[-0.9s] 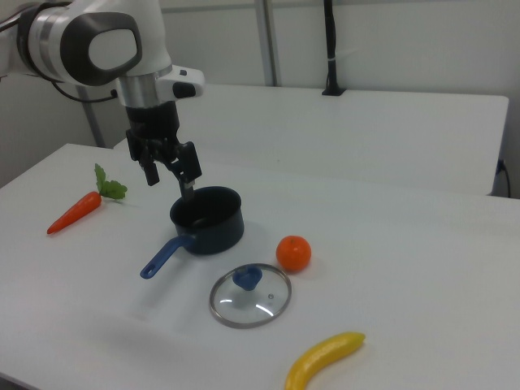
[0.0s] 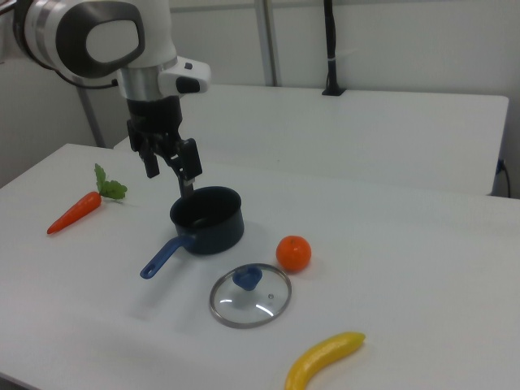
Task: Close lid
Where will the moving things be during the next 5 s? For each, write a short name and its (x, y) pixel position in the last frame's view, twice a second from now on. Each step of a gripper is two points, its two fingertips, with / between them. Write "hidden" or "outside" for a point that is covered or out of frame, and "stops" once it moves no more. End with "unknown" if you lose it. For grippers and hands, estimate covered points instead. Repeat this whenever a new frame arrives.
glass lid with blue knob: (250, 295) (250, 295) (250, 295) (250, 295) (251, 296) (252, 296) (248, 286) (239, 264) (231, 241) (221, 224) (209, 211)
gripper: (186, 194)/(155, 177) (193, 182)/(165, 160) (220, 195)/(198, 170) (252, 254)/(229, 230) (264, 287)/(242, 263) (264, 290)/(242, 267) (259, 295)/(243, 278) (258, 281)/(243, 266) (253, 235)/(241, 220) (211, 215)/(205, 201) (197, 206)/(191, 193)

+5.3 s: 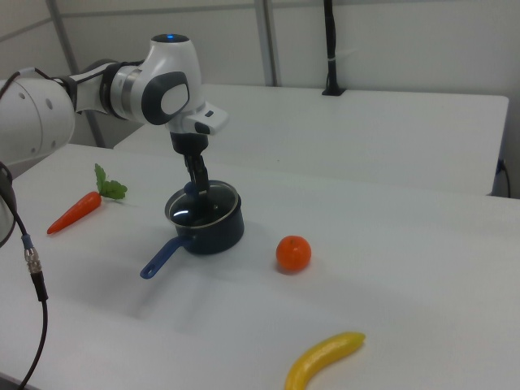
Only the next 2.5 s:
gripper: (202, 200)/(197, 186) (205, 199)/(200, 185) (202, 201)/(197, 187) (206, 195)/(196, 175) (199, 175)/(176, 158) (193, 179)/(165, 163)

